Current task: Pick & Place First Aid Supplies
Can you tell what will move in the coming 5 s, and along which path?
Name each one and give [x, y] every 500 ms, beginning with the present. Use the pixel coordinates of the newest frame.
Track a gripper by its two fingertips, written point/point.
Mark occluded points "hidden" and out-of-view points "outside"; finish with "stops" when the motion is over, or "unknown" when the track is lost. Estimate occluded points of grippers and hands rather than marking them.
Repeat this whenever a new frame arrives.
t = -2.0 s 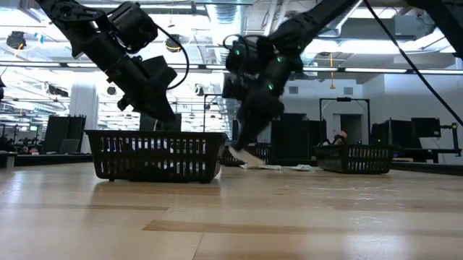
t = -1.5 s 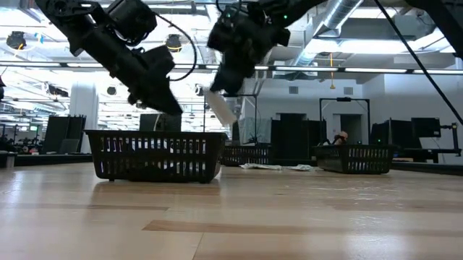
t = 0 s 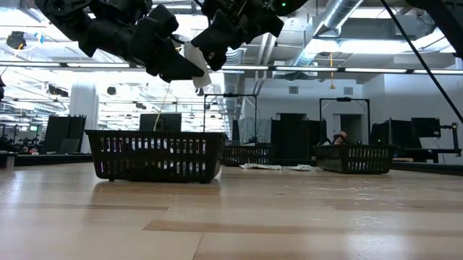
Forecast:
white gauze packet: [197, 64] [197, 64] [189, 85] [170, 114] hidden hidden hidden hidden hidden hidden hidden
robot's left gripper: [204, 76]/[202, 74] [203, 76]/[203, 76] [195, 95]/[195, 95] [165, 123]/[166, 123] [156, 137]/[157, 137] [157, 137]/[161, 135] [159, 136]/[164, 134] stops
robot's right gripper: [193, 41]/[193, 41] [195, 36]/[192, 43] [199, 65]/[197, 76] [214, 85]/[213, 92] [220, 89]/[219, 94] [228, 94]/[228, 100] [268, 143]/[269, 143] [279, 139]/[280, 140] [295, 167]/[294, 165] [298, 168]/[298, 167] [300, 185]/[300, 184]

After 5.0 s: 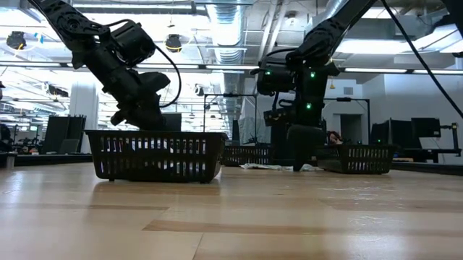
white gauze packet: [302, 168] [300, 168] [297, 168] [295, 168] [295, 168] [290, 156] [266, 109] [236, 60] [230, 50] [223, 40] [219, 36]
robot's left gripper: [161, 135]/[165, 132] [162, 135]/[166, 132] [162, 134]/[166, 132] [163, 134]/[166, 132] [163, 134]/[167, 131] [163, 134]/[167, 131] [175, 123]/[179, 120] [196, 95]/[196, 91] [205, 66]/[203, 61] [209, 56]/[206, 49] [217, 53]/[214, 47]
robot's right gripper: [300, 185]/[300, 184] [281, 141]/[281, 141] [267, 115]/[267, 115] [275, 160]/[275, 160] [283, 173]/[283, 172] [289, 169]/[289, 169] [265, 104]/[265, 104] [232, 18]/[232, 18] [233, 18]/[233, 18] [233, 19]/[233, 19] [227, 11]/[227, 11]

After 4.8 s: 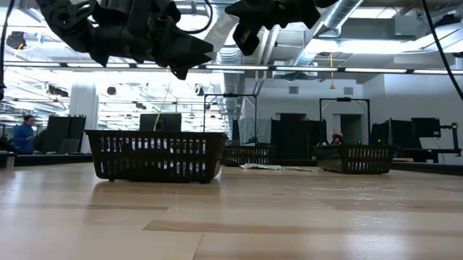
robot's left gripper: [215, 54]/[212, 48] [216, 51]/[215, 48] [215, 52]/[215, 52] [215, 75]/[215, 75] [184, 118]/[184, 118] [166, 135]/[170, 135] [179, 118]/[184, 115] [180, 106]/[185, 102] stops
robot's right gripper: [228, 13]/[228, 13] [226, 15]/[226, 15] [224, 15]/[222, 22] [238, 62]/[239, 73] [249, 81]/[251, 88] [249, 81]/[251, 87] [263, 112]/[264, 114] [282, 136]/[284, 136] [292, 166]/[292, 164] [298, 171]/[298, 169] [296, 173]/[296, 172]

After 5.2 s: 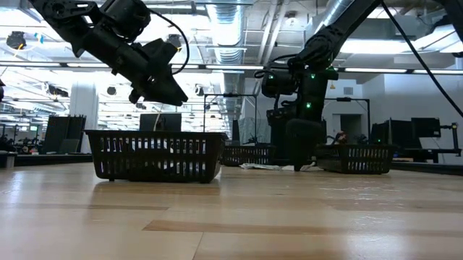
green-striped bandage packet: [299, 168] [290, 155] [253, 86] [240, 53] [232, 29] [226, 9] [226, 9] [225, 9] [223, 17] [217, 35] [203, 63]
robot's left gripper: [182, 104]/[186, 100] [182, 104]/[187, 100] [191, 95]/[195, 87] [205, 53]/[205, 42] [207, 42]/[205, 38] [209, 21]/[206, 22] [208, 7]/[204, 7] [214, 6]/[210, 5] [216, 4]/[214, 4] [215, 12]/[215, 12] [208, 65]/[208, 65]
robot's right gripper: [296, 173]/[296, 173] [287, 160]/[287, 160] [246, 89]/[246, 89] [224, 27]/[224, 27] [224, 3]/[224, 3] outside outside outside outside [227, 5]/[224, 14] [232, 50]/[232, 65]

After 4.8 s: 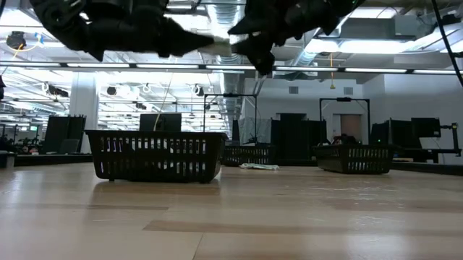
green-striped bandage packet: [214, 46] [187, 87] [174, 113] hidden hidden hidden hidden hidden hidden hidden hidden
white gauze packet: [259, 167] [259, 167] [259, 167] [259, 167] [259, 167] [259, 167] [259, 167] [258, 167] [255, 157] [237, 114] [222, 82]
robot's left gripper: [213, 38]/[213, 38] [183, 88]/[183, 88] [168, 113]/[168, 113] [168, 115]/[173, 114] [182, 113]/[186, 110] [182, 112]/[186, 110] [182, 112]/[186, 110] [182, 112]/[186, 110] [182, 112]/[186, 110] [186, 110]/[190, 107] [199, 84]/[198, 79]
robot's right gripper: [228, 29]/[226, 44] [234, 65]/[236, 77] [235, 68]/[237, 79] [236, 74]/[240, 84] [254, 136]/[257, 139] [265, 158]/[270, 158] [271, 168]/[276, 164] [273, 187]/[275, 185] [271, 172]/[271, 172] [249, 113]/[249, 113] [232, 75]/[232, 75]

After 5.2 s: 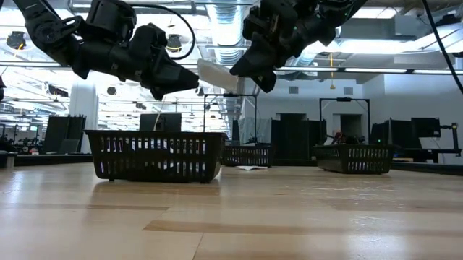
white gauze packet: [218, 76] [217, 75] [216, 74] [216, 75] [193, 99] [174, 122] hidden hidden hidden hidden hidden
robot's left gripper: [199, 85]/[198, 79] [201, 67]/[198, 63] [199, 65]/[199, 64] [199, 65]/[199, 65] [191, 91]/[191, 91] [168, 116]/[168, 116] [170, 119]/[173, 120] [175, 121]/[179, 120] stops
robot's right gripper: [231, 72]/[231, 72] [231, 69]/[231, 69] [231, 69]/[231, 69] [227, 66]/[227, 72] [230, 74]/[231, 85] [233, 79]/[235, 91] [233, 81]/[236, 93] [242, 102]/[247, 106] [243, 138]/[249, 141] [241, 157]/[249, 157] [251, 188]/[256, 185]

